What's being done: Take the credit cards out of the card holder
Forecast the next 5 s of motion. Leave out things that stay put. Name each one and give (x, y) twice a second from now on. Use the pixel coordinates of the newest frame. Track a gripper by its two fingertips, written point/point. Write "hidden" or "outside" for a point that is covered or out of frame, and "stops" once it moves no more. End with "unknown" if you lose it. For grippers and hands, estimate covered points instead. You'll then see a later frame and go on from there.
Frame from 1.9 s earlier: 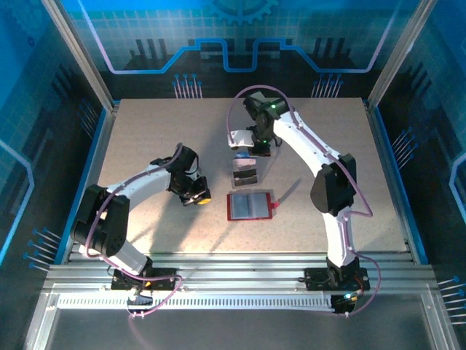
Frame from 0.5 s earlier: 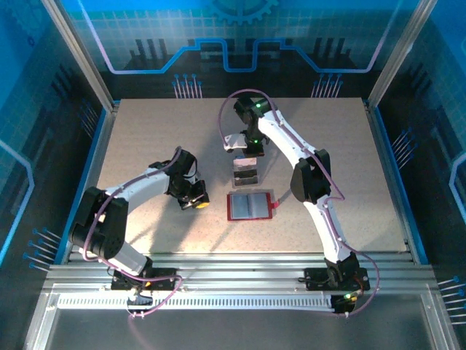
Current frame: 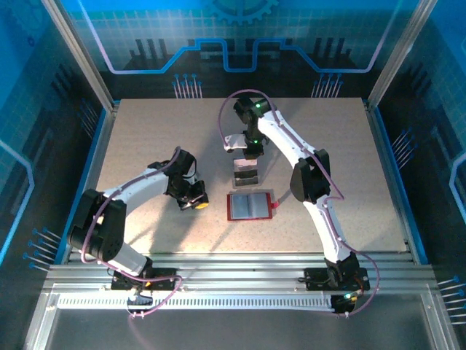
robot's left gripper: (206, 205)/(206, 205) (206, 204)/(206, 204) (206, 203)/(206, 203) (208, 197)/(208, 197) (213, 191)/(213, 191) (218, 182)/(218, 182) (221, 180)/(221, 180) (223, 184)/(223, 184) (240, 187)/(240, 187) (232, 195)/(232, 195) (232, 191)/(232, 191)
robot's right gripper: (249, 159)/(248, 156) (248, 155)/(247, 150) (248, 152)/(247, 144) (246, 154)/(247, 145) (243, 176)/(248, 166) (243, 181)/(249, 172) (242, 180)/(248, 172) (240, 201)/(247, 193) (251, 204)/(259, 201) (253, 203)/(260, 203) (244, 209)/(251, 211)

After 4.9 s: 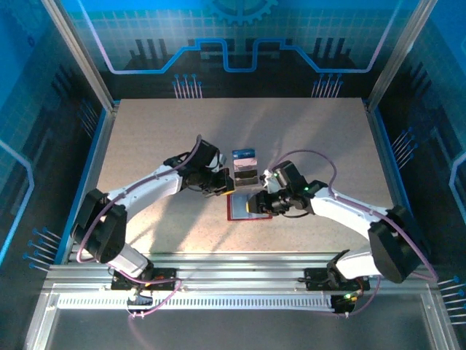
robot's left gripper: (233, 191)/(233, 191) (229, 192)/(229, 192) (221, 194)/(221, 194) (221, 193)/(221, 193) (227, 201)/(227, 201) (230, 206)/(230, 206) stops
robot's right gripper: (248, 210)/(255, 211) (231, 204)/(238, 206) (226, 209)/(233, 210) (228, 210)/(236, 211) (231, 212)/(239, 212) (231, 214)/(238, 214) (231, 215)/(239, 215) (238, 215)/(246, 213) (241, 213)/(251, 209) (237, 212)/(240, 212) (234, 211)/(236, 211)

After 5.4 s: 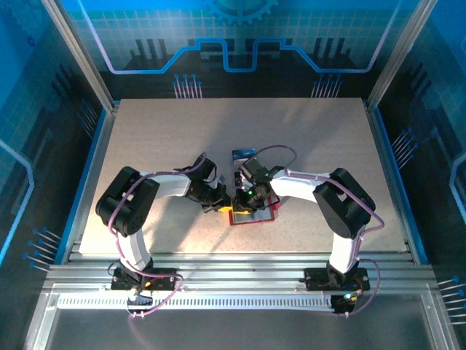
red card holder: (251, 209) (251, 209) (251, 209) (251, 209) (251, 210) (249, 212) (243, 215) (240, 216) stops
blue credit card: hidden hidden hidden (243, 209) (243, 210) (240, 213) (235, 215) (231, 215) stops
robot's right gripper: (236, 212)/(239, 212) (239, 209)/(246, 209) (241, 210)/(252, 207) (250, 210)/(263, 205) (258, 212)/(270, 208) (262, 214)/(274, 212) (258, 217)/(269, 217) (254, 215)/(264, 216) (233, 208)/(240, 210) (231, 213)/(238, 215) (234, 215)/(237, 215)

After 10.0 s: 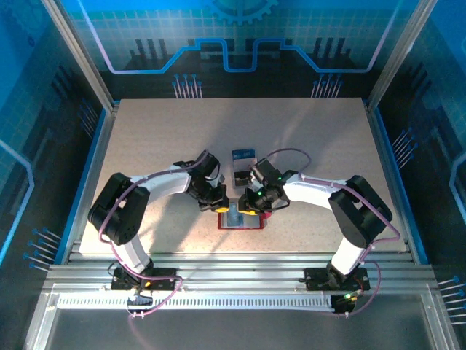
blue credit card: (235, 215) (235, 215) (235, 215) (235, 215) (235, 215) (235, 216) (240, 216) (245, 216) stops
robot's right gripper: (240, 211)/(245, 212) (237, 212)/(242, 213) (238, 213)/(243, 215) (238, 213)/(243, 215) (238, 213)/(240, 214) (241, 215)/(242, 215) (246, 216)/(247, 217) (251, 215)/(252, 216) (254, 213)/(256, 213) (249, 213)/(253, 214) (250, 213)/(254, 215)

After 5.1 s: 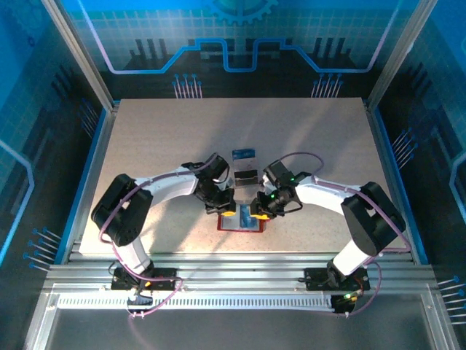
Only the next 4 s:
robot's left gripper: (234, 214)/(234, 214) (241, 221)/(241, 221) (241, 221)/(241, 221) (241, 221)/(241, 221) (241, 221)/(241, 221) (240, 221)/(240, 221) (241, 213)/(241, 213) (230, 211)/(230, 211) (225, 209)/(225, 209)

